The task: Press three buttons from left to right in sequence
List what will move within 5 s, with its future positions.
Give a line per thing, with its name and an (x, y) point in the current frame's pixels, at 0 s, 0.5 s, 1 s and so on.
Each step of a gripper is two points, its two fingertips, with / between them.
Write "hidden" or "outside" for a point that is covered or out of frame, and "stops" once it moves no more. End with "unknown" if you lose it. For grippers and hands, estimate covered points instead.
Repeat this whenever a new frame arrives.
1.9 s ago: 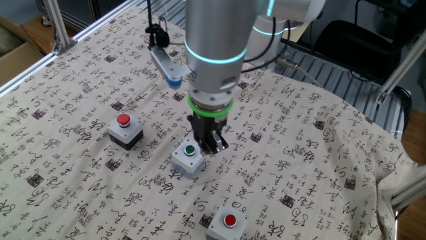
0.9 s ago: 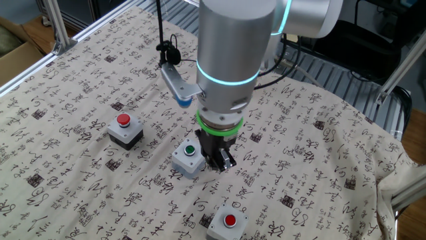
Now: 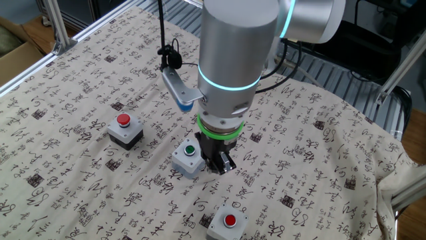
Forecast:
gripper: (212, 171)/(212, 171) (212, 172)/(212, 172) (212, 171)/(212, 171) (212, 171)/(212, 171) (212, 172)/(212, 172) (212, 171)/(212, 171) (213, 171)/(213, 171) (217, 176)/(217, 176) (225, 186)/(225, 186) (228, 194)/(228, 194) (234, 204)/(234, 204)

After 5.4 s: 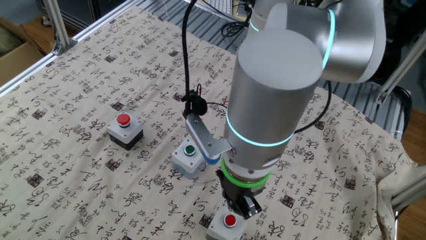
gripper: (234, 208)/(234, 208) (236, 214)/(236, 214) (235, 217)/(235, 217) (233, 220)/(233, 220) stops

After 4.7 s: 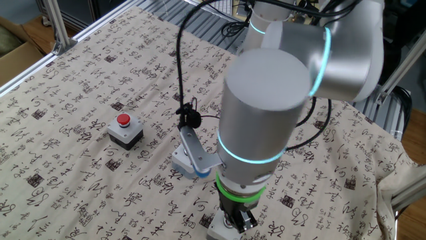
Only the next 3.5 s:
gripper: (232, 220)/(232, 220) (232, 219)/(232, 219) (231, 219)/(231, 219) (231, 216)/(231, 216) (231, 213)/(231, 213) (228, 199)/(228, 199) (214, 182)/(214, 182) (202, 164)/(202, 164)

